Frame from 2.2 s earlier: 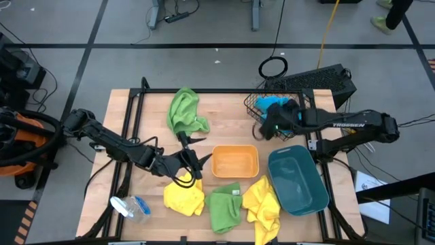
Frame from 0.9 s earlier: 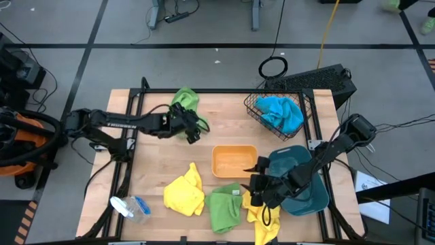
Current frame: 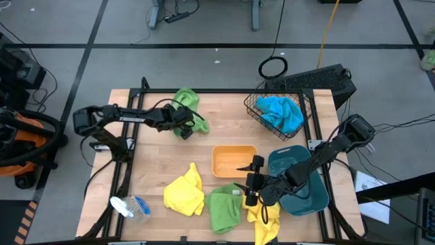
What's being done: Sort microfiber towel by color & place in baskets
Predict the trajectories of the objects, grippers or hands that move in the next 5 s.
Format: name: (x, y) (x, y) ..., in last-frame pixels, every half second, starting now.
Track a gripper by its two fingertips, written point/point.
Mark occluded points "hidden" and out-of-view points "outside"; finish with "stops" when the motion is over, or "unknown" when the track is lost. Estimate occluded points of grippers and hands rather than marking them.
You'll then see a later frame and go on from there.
light green towel: (186, 114) (188, 114) (194, 121) (200, 130) (204, 142) (207, 153) (204, 157) (205, 158) (217, 152) (225, 147) (224, 150)
robot's left gripper: (178, 114)/(187, 126) (182, 122)/(187, 129) (190, 128)/(190, 128) (198, 134)/(198, 134) (203, 145)/(203, 145) (205, 149)/(205, 149) (207, 154)/(207, 155) (206, 156)/(206, 161) (204, 159)/(204, 170) (215, 158)/(215, 169) (220, 142)/(221, 148)
robot's right gripper: (234, 183)/(237, 170) (232, 181)/(234, 168) (230, 176)/(233, 164) (220, 170)/(223, 157) (216, 171)/(218, 157) (213, 169)/(214, 152) (201, 159)/(204, 143) (200, 155)/(201, 152) (215, 150)/(215, 149) (224, 142)/(224, 141) (225, 153)/(225, 152)

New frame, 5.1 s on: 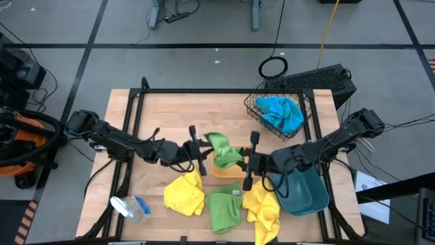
light green towel: (224, 150) (223, 156) (220, 161) (223, 159) (225, 158) (229, 158) (236, 159) (244, 158) (256, 150) (269, 146) (275, 157)
robot's left gripper: (221, 145)/(221, 146) (219, 156)/(219, 156) (220, 163)/(220, 164) (221, 164)/(221, 166) (217, 160)/(217, 175) (208, 160)/(208, 174) (207, 161)/(207, 175) (208, 161)/(207, 175) (208, 161)/(207, 175) (208, 161)/(207, 175) (211, 163)/(211, 177)
robot's right gripper: (225, 156)/(225, 154) (227, 161)/(228, 155) (220, 167)/(223, 148) (220, 165)/(220, 158) (220, 162)/(221, 160) (229, 159)/(230, 157) (236, 162)/(237, 160) (242, 163)/(243, 161) (257, 154)/(258, 152) (272, 142)/(273, 140) (275, 162)/(276, 160)

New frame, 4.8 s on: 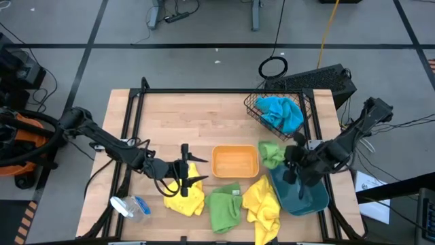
light green towel: (273, 155) (277, 161) (280, 167) (283, 171) (285, 175) (289, 184) stops
green towel with white tag: (224, 208) (224, 208) (224, 208) (224, 208) (224, 208) (224, 208) (226, 208) (228, 208) (234, 197) (235, 190) (235, 190)
robot's left gripper: (208, 162)/(208, 177) (213, 166)/(212, 180) (217, 184)/(214, 197) (219, 193)/(215, 206) (220, 202)/(215, 214) (221, 204)/(216, 216) (217, 208)/(216, 211) (221, 212)/(221, 212) (228, 195)/(228, 195) (228, 187)/(228, 188) (227, 189)/(227, 190)
robot's right gripper: (274, 156)/(275, 154) (281, 168)/(281, 167) (286, 174)/(288, 169) (291, 184)/(295, 175) (296, 188)/(300, 177) (295, 185)/(296, 175) (275, 188)/(273, 176) (262, 198)/(261, 186) (252, 190)/(254, 179) (242, 194)/(244, 183) (259, 202)/(260, 189)

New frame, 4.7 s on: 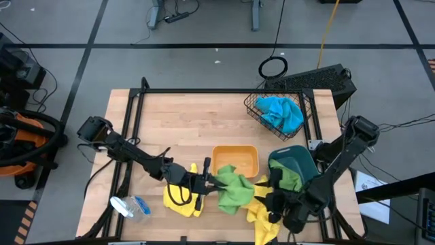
green towel with white tag: (235, 189) (235, 190) (232, 189) (229, 187) (228, 187) (234, 189) (253, 190) (277, 189) (293, 191) stops
robot's left gripper: (227, 188)/(227, 189) (227, 189)/(227, 190) (228, 184)/(228, 185) (228, 187)/(228, 188) (227, 192)/(226, 193) (227, 189)/(224, 200) (225, 192)/(222, 205) (221, 188)/(219, 201) (209, 196)/(207, 208) (202, 197)/(201, 209) (202, 197)/(201, 208)
robot's right gripper: (253, 196)/(254, 184) (258, 203)/(260, 190) (238, 202)/(242, 186) (228, 197)/(233, 179) (227, 195)/(230, 182) (230, 191)/(230, 189) (259, 191)/(259, 190) (287, 180)/(287, 180) (292, 186)/(292, 186) stops

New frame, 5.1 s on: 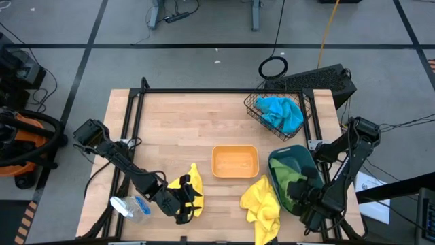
yellow towel: (185, 193) (185, 193) (185, 193) (185, 193) (185, 193) (185, 193) (185, 193) (189, 192) (198, 196) (207, 200) (216, 196)
robot's left gripper: (202, 197)/(201, 208) (199, 202)/(198, 213) (198, 200)/(197, 211) (196, 198)/(196, 209) (196, 199)/(196, 210) (191, 198)/(191, 209) (189, 190)/(189, 206) (189, 195)/(190, 202) (201, 199)/(201, 201) (209, 207)/(209, 209) (217, 200)/(217, 201)
robot's right gripper: (294, 188)/(294, 185) (300, 193)/(302, 183) (299, 191)/(300, 185) (297, 183)/(297, 183) (294, 183)/(294, 183) (292, 189)/(292, 188) (278, 196)/(278, 196) (270, 202)/(270, 202) (265, 201)/(265, 200) (249, 214)/(249, 213) (237, 200)/(240, 190)

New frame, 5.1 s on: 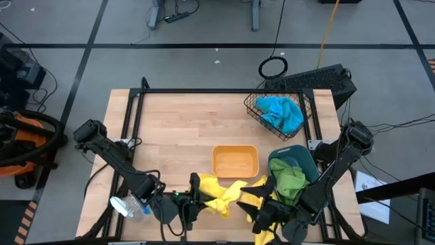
yellow towel: (218, 195) (218, 193) (222, 189) (224, 193) (224, 190) (233, 175) (244, 166) (252, 163) (250, 162) (245, 161) (242, 161)
robot's left gripper: (217, 200)/(217, 202) (220, 198)/(220, 199) (225, 191)/(225, 193) (226, 203)/(226, 204) (226, 199)/(224, 211) (222, 191)/(221, 208) (223, 177)/(224, 194) (222, 174)/(223, 190) (222, 174)/(223, 190) (223, 177)/(223, 193) (223, 178)/(222, 194)
robot's right gripper: (237, 201)/(240, 189) (231, 200)/(231, 190) (228, 207)/(229, 195) (224, 203)/(225, 188) (226, 195)/(226, 192) (237, 183)/(237, 182) (241, 165)/(241, 163) (254, 161)/(254, 159) (248, 162)/(248, 161) (241, 165)/(241, 163) (239, 167)/(239, 165)

